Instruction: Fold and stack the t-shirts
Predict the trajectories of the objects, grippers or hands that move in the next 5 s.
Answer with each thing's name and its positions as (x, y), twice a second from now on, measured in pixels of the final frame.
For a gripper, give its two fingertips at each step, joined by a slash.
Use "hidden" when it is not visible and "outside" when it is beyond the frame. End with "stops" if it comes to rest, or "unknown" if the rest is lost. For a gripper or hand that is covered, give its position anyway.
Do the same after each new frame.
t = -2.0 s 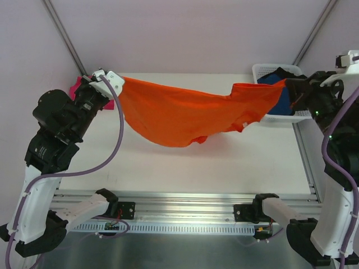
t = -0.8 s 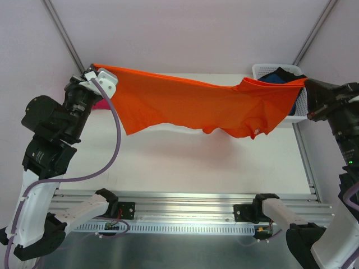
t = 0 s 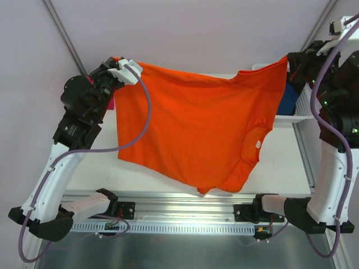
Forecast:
orange t-shirt: (199, 124) (194, 90) (190, 106) (186, 123) (182, 133) (180, 133) (179, 134) (177, 135) (177, 137) stops
robot's left gripper: (110, 57)/(111, 58) (90, 50)/(91, 50) (80, 58)/(81, 59) (111, 62)/(112, 63) (129, 89)/(129, 89) (134, 85)/(134, 86) (125, 94)/(126, 94) (121, 91)/(121, 91) (121, 98)/(121, 98) (119, 100)/(120, 100) (119, 105)/(120, 105)
robot's right gripper: (291, 53)/(291, 53) (307, 63)/(307, 63) (327, 64)/(327, 64) (287, 49)/(287, 49) (238, 81)/(238, 81) (229, 87)/(229, 87) (229, 92)/(229, 92) (222, 91)/(222, 91) (221, 98)/(221, 98) (222, 102)/(222, 102) (222, 107)/(222, 107)

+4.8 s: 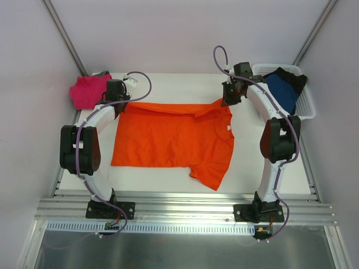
robot's left gripper: (119, 104)/(120, 104) (119, 108)/(120, 109) (120, 110)/(120, 110) (112, 109)/(126, 115) (110, 89)/(128, 95) (119, 94)/(137, 98) (125, 99)/(143, 103) (128, 103)/(145, 105) (131, 110)/(147, 115) (140, 125)/(154, 126) (142, 127)/(156, 127)
robot's right gripper: (222, 106)/(222, 106) (223, 108)/(223, 108) (222, 118)/(222, 118) (216, 119)/(226, 118) (213, 112)/(225, 111) (208, 114)/(220, 114) (210, 129)/(222, 130) (211, 126)/(223, 128) (212, 140)/(224, 142) (206, 128)/(218, 131) (207, 129)/(218, 134)

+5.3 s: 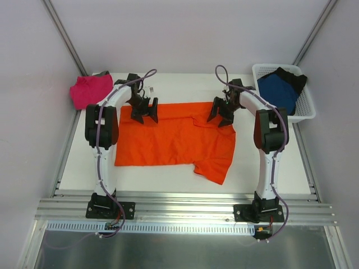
orange t-shirt: (178, 138) (177, 135) (177, 134) (177, 135) (177, 135) (178, 132) (179, 130) (179, 128) (179, 128) (179, 127) (178, 125)
robot's left gripper: (144, 123)/(157, 122) (145, 116)/(158, 114) (142, 116)/(156, 115) (136, 109)/(150, 108) (133, 111)/(147, 109) (132, 107)/(145, 104) (134, 103)/(146, 100) (137, 98)/(148, 94) (132, 86)/(147, 84) (135, 121)/(149, 119) (138, 117)/(151, 115)
robot's right gripper: (208, 122)/(218, 126) (207, 118)/(217, 123) (207, 118)/(217, 123) (207, 119)/(217, 123) (207, 119)/(217, 124) (208, 115)/(218, 119) (209, 114)/(220, 119) (211, 110)/(222, 114) (210, 112)/(222, 115) (210, 123)/(221, 127) (208, 121)/(219, 125)

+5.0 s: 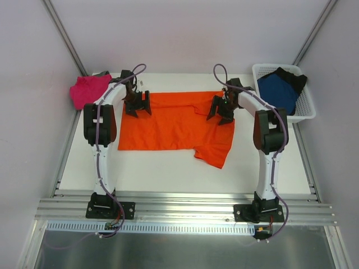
robot's left gripper: (138, 116)/(151, 114) (139, 109)/(152, 107) (130, 109)/(146, 107) (126, 128)/(136, 127) (123, 135)/(131, 133) (120, 132)/(128, 130) (119, 134)/(127, 131) (120, 134)/(128, 131) (120, 134)/(128, 131) (118, 134)/(126, 131) (119, 136)/(126, 134)
robot's right gripper: (207, 120)/(219, 124) (206, 115)/(217, 119) (215, 120)/(226, 124) (220, 152)/(231, 156) (216, 157)/(222, 159) (213, 160)/(220, 162) (212, 158)/(219, 159) (214, 160)/(221, 162) (215, 162)/(220, 163) (217, 161)/(217, 161) (218, 159)/(218, 159)

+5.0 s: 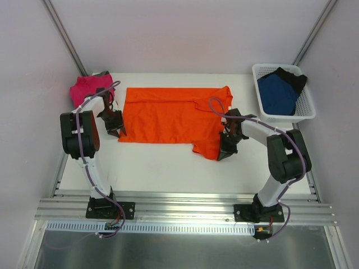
orange t-shirt: (178, 118) (176, 118) (176, 118) (176, 118) (176, 118) (176, 118) (175, 116) (175, 114) (177, 111) (176, 109) (175, 107)
robot's left gripper: (120, 137)/(126, 134) (122, 136)/(123, 136) (118, 143)/(125, 140) (117, 144)/(123, 141) (118, 142)/(122, 141) (119, 141)/(119, 141) (118, 133)/(118, 133) (119, 127)/(120, 127) (122, 120)/(122, 120) (121, 114)/(122, 113) (120, 110)/(121, 110)
robot's right gripper: (218, 159)/(218, 159) (219, 159)/(219, 159) (220, 155)/(220, 155) (220, 155)/(220, 155) (220, 155)/(220, 155) (221, 151)/(221, 151) (224, 137)/(224, 137) (225, 132)/(225, 132) (223, 119)/(223, 119) (221, 109)/(221, 109) (218, 101)/(218, 101)

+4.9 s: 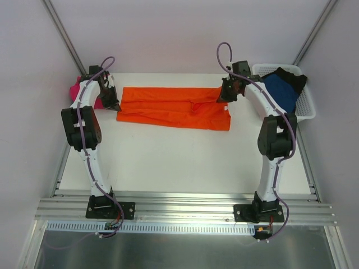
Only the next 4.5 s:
robot's left gripper: (120, 110)/(121, 110) (121, 106)/(122, 105) (124, 109)/(124, 109) (122, 108)/(122, 108) (120, 105)/(124, 105) (114, 109)/(131, 106) (108, 96)/(127, 93) (121, 111)/(138, 107) (122, 113)/(139, 110) (129, 123)/(145, 120)
robot's right gripper: (218, 102)/(218, 102) (217, 97)/(217, 97) (214, 97)/(214, 97) (215, 92)/(215, 92) (214, 93)/(216, 94) (208, 93)/(221, 95) (196, 105)/(209, 107) (194, 110)/(207, 112) (199, 112)/(211, 116) (204, 107)/(215, 112)

